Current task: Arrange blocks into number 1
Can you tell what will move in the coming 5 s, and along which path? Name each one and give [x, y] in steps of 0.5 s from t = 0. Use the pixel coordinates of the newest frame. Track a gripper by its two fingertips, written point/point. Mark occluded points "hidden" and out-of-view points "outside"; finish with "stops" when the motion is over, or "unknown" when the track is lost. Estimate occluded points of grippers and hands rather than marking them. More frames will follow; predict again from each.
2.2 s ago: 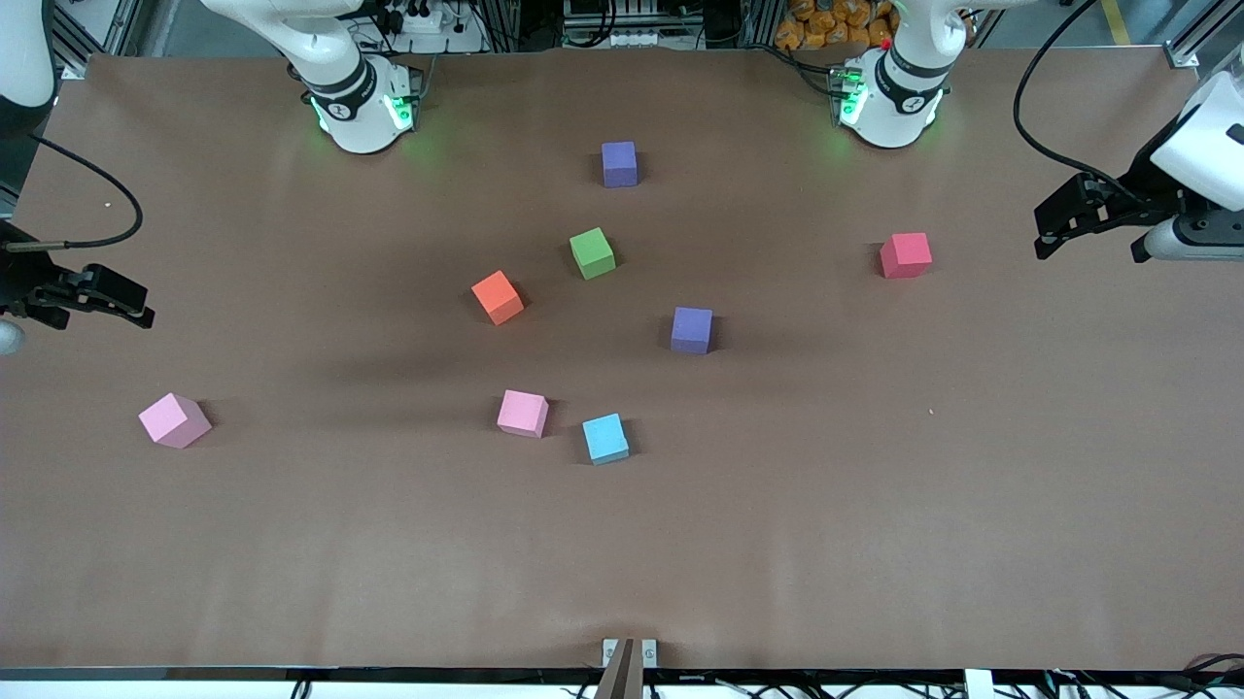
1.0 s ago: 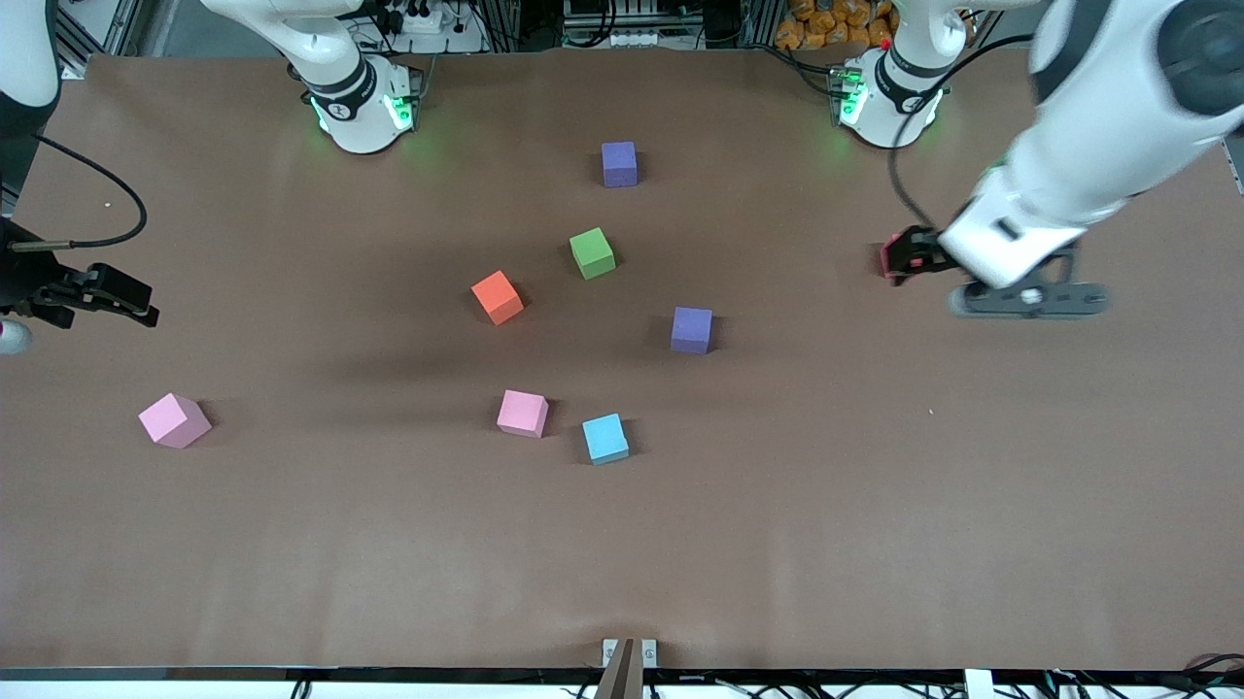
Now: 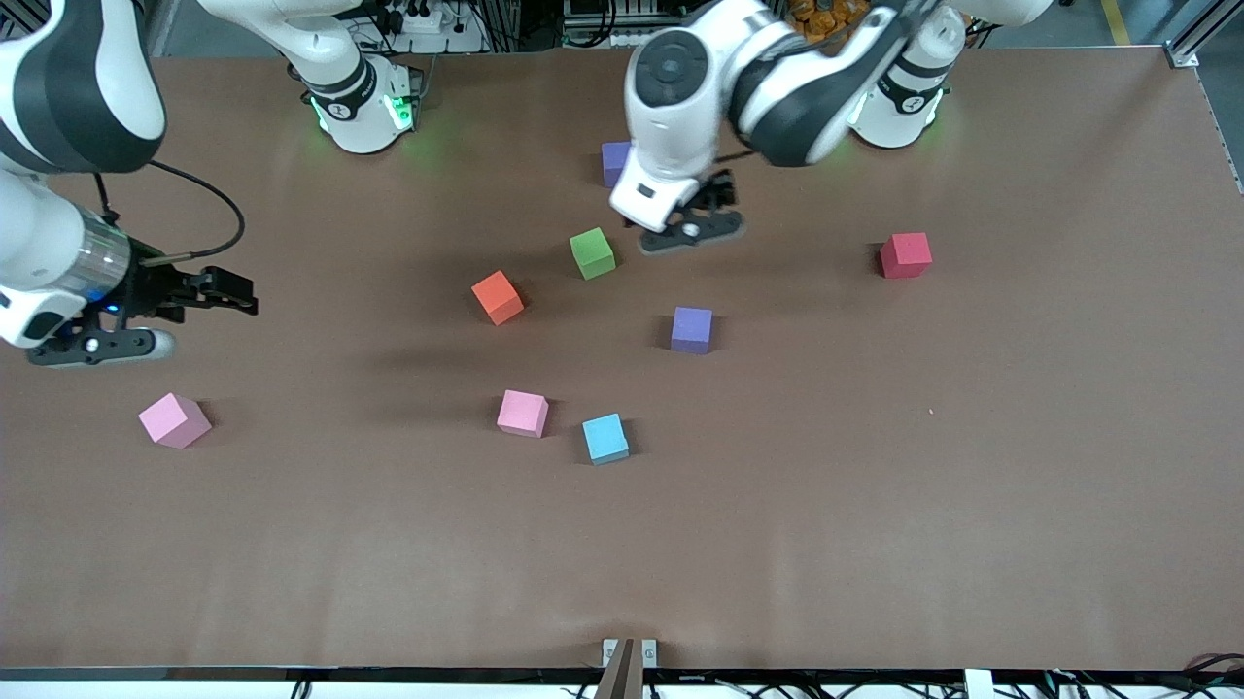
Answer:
green block: [593, 252] [593, 252] [593, 252] [593, 252] [593, 252] [598, 259] [605, 250] [613, 233] [620, 216] [620, 201] [620, 189]
robot's left gripper: [651, 229]/[711, 216] [600, 272]/[648, 248] [563, 262]/[607, 239] [568, 264]/[611, 241] [565, 255]/[607, 235] [580, 261]/[606, 248] [589, 250]/[616, 240] [597, 210]/[623, 204] [603, 207]/[630, 205] [597, 190]/[624, 188] [607, 184]/[633, 181]
robot's right gripper: [184, 316]/[252, 308] [228, 312]/[290, 304] [288, 329]/[344, 328] [328, 332]/[382, 331] [370, 313]/[422, 303] [374, 321]/[425, 305] [416, 318]/[465, 296] [429, 311]/[476, 292] [448, 305]/[494, 284] [461, 308]/[506, 288] [470, 305]/[514, 284]

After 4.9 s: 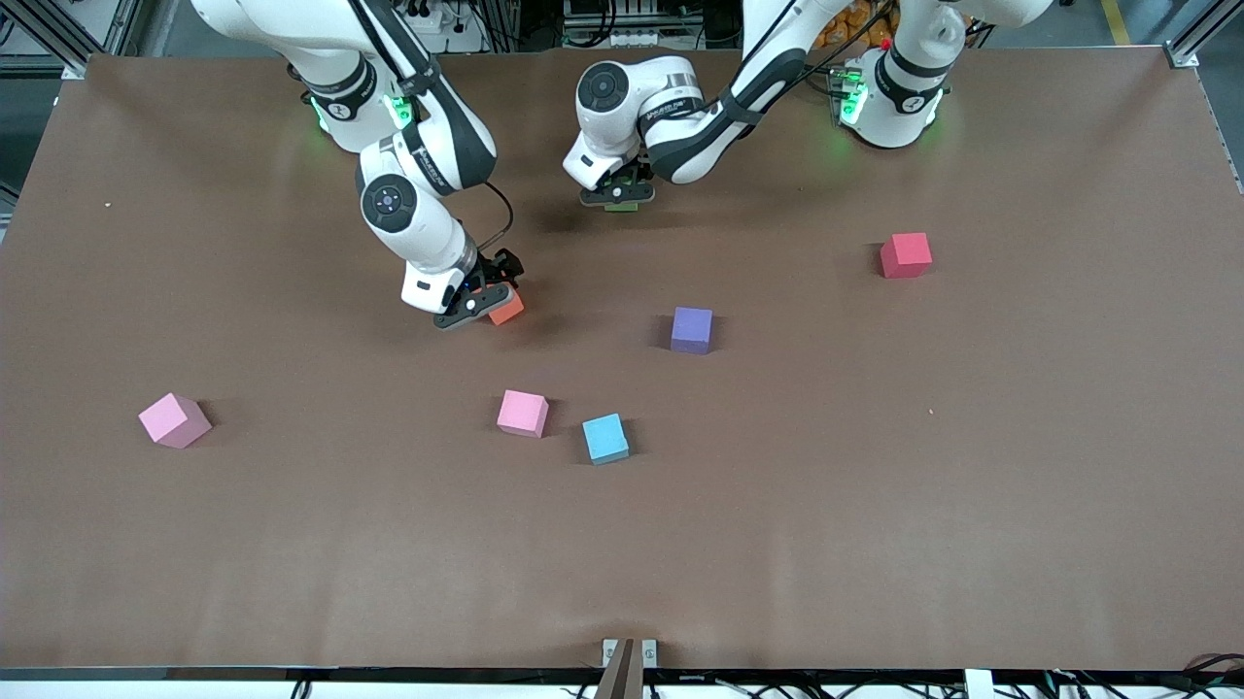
orange block: [500, 299] [500, 300] [500, 301] [503, 300] [510, 297] [529, 281] [589, 222] [618, 213] stops
robot's left gripper: [605, 184]/[631, 182] [606, 181]/[632, 178] [605, 175]/[632, 173] [595, 175]/[639, 170] [591, 197]/[638, 189] [637, 289]/[686, 272] [659, 320]/[710, 311] [674, 332]/[725, 328] [666, 333]/[717, 329] [659, 326]/[709, 323] [665, 328]/[698, 327]
robot's right gripper: [468, 306]/[512, 284] [474, 305]/[517, 284] [477, 304]/[515, 285] [480, 305]/[508, 291] [471, 312]/[500, 302] [517, 276]/[547, 272] [579, 209]/[609, 207] [607, 210]/[636, 209] stops

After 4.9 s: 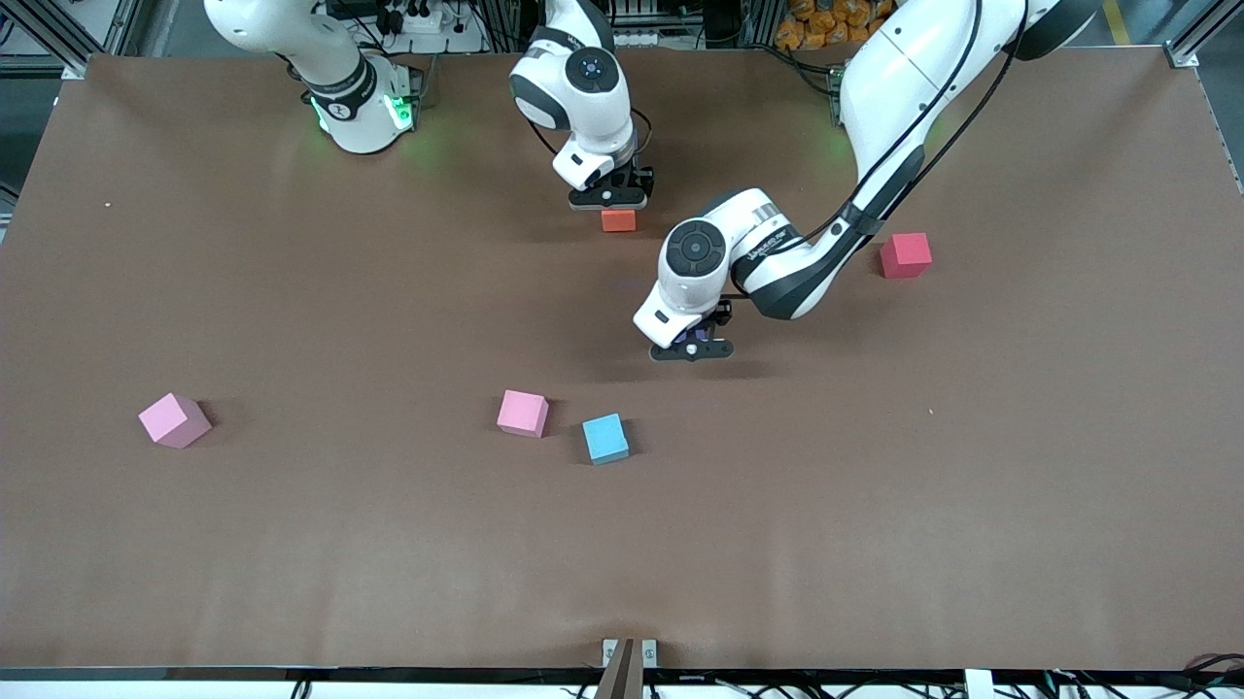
purple block: [692, 330] [691, 332] [673, 318] [636, 278] [618, 251] [620, 242] stops
pink block: [523, 414] [523, 414] [523, 414] [523, 414] [523, 414] [523, 414] [523, 414] [523, 414] [521, 414] [513, 422] [515, 376]
robot's left gripper: [663, 328]/[702, 325] [666, 329]/[697, 327] [643, 311]/[673, 307] [610, 269]/[639, 266] [603, 244]/[631, 243] [604, 235]/[633, 235] [603, 233]/[631, 233] [601, 231]/[629, 231] [587, 226]/[635, 224] [605, 251]/[654, 245] [666, 315]/[716, 301]
robot's right gripper: [602, 205]/[634, 204] [588, 210]/[636, 211] [496, 243]/[549, 248] [420, 321]/[470, 339] [456, 409]/[499, 431] [471, 412]/[515, 432] [481, 409]/[527, 423] [495, 406]/[541, 417] [503, 407]/[539, 414] [498, 415]/[528, 420] [493, 369]/[525, 371]

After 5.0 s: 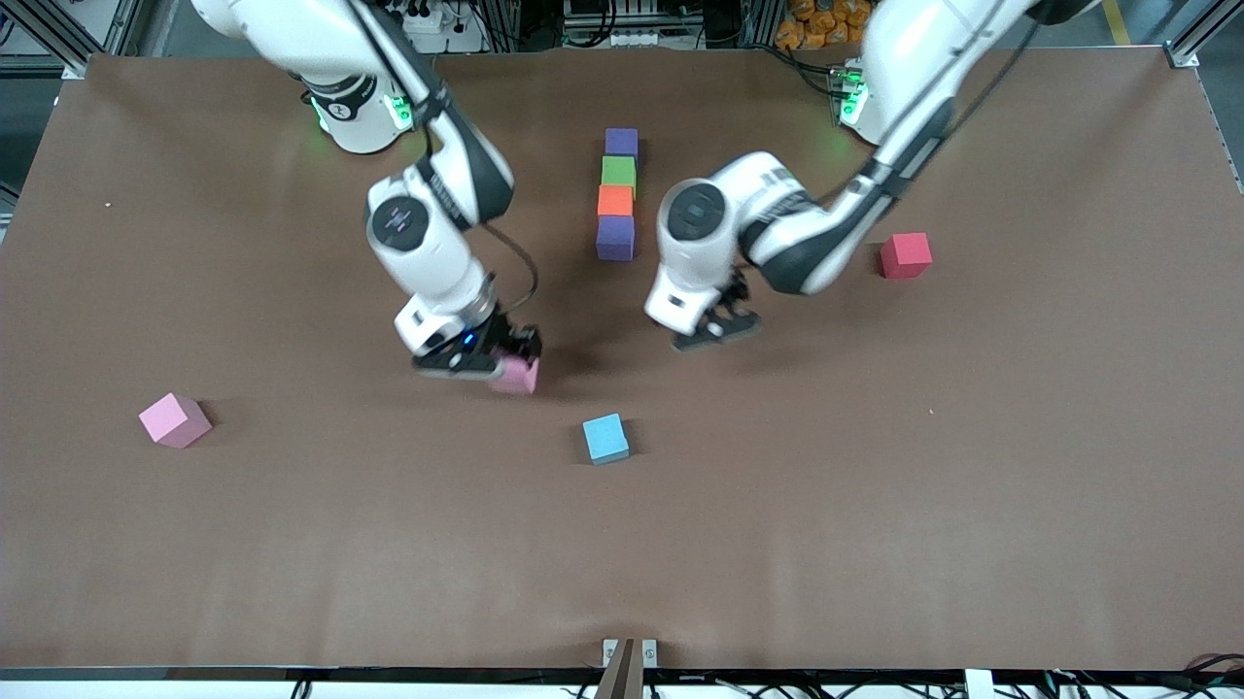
pink block: [515, 371] [597, 281] [610, 263] [620, 262] stops
robot's left gripper: [675, 324]/[726, 309] [794, 377]/[852, 357] [901, 400]/[964, 379] [957, 376]/[1023, 360] [1028, 330]/[1101, 316] [1085, 272]/[1163, 254] [1049, 249]/[1128, 244] [1020, 250]/[1102, 250] [1027, 256]/[1108, 256] [1053, 258]/[1138, 261] [1055, 257]/[1140, 260]
robot's right gripper: [499, 360]/[531, 361] [588, 268]/[620, 263] [594, 260]/[624, 256] [603, 261]/[633, 256] [598, 259]/[641, 253] [571, 271]/[623, 269] [379, 316]/[444, 318] [198, 339]/[268, 340] [110, 324]/[184, 327] [98, 322]/[174, 324] [96, 322]/[173, 324]

